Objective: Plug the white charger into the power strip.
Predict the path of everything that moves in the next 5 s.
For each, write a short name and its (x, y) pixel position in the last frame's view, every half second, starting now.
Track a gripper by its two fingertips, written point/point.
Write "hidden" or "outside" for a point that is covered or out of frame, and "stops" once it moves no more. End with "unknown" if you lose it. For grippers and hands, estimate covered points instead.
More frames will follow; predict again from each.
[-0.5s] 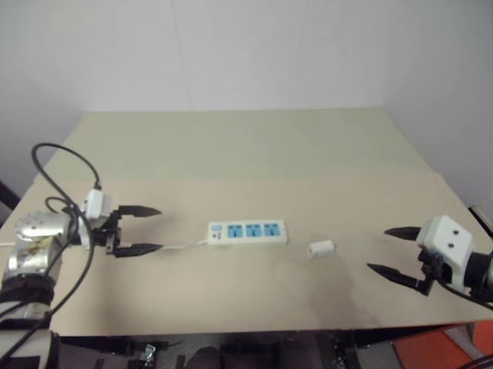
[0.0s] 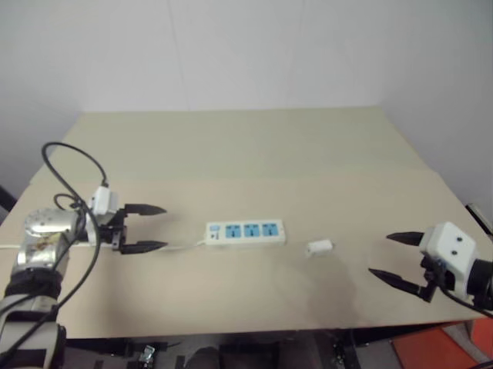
white power strip with blue sockets: (246, 233) (246, 233) (246, 233) (246, 233) (248, 235) (249, 237) (248, 245) (250, 256) stops
white charger: (320, 248) (320, 248) (320, 248) (320, 248) (320, 248) (320, 248) (320, 248) (320, 248) (320, 248) (322, 248) (283, 210)
left gripper: (167, 211)/(169, 244) (185, 216)/(188, 247) (203, 220)/(207, 250) (219, 224)/(223, 254) (221, 226)/(226, 252) (223, 226)/(227, 252) (222, 231)/(224, 260) (223, 241)/(224, 270) stops
right gripper: (386, 236)/(368, 268) (384, 237)/(365, 269) (383, 238)/(362, 270) (379, 238)/(357, 270) (378, 234)/(355, 265) (367, 224)/(350, 261) (327, 231)/(325, 264) (315, 235)/(316, 272) (315, 242)/(317, 257) (318, 241)/(321, 255) (275, 194)/(270, 203)

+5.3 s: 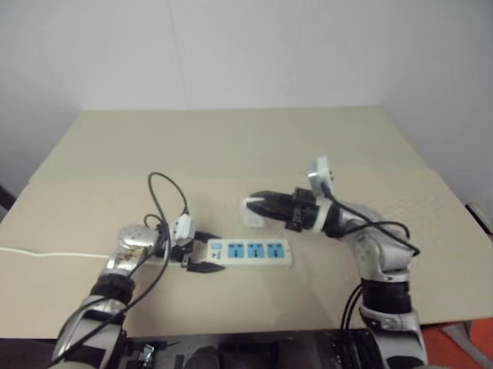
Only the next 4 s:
white charger: (253, 212) (234, 232) (233, 234) (235, 237) (233, 239) stops
left gripper: (223, 239)/(226, 268) (222, 239)/(225, 268) (222, 239)/(225, 268) (221, 239)/(224, 268) (219, 240)/(223, 269) (216, 241)/(220, 270) (218, 241)/(221, 270) (203, 239)/(205, 270) (169, 235)/(171, 271)
right gripper: (250, 195)/(246, 204) (230, 218)/(226, 228) (229, 220)/(226, 231) (230, 224)/(229, 236) (228, 227)/(227, 239) (223, 229)/(223, 241) (227, 227)/(225, 252) (244, 226)/(241, 258) (292, 225)/(290, 260)

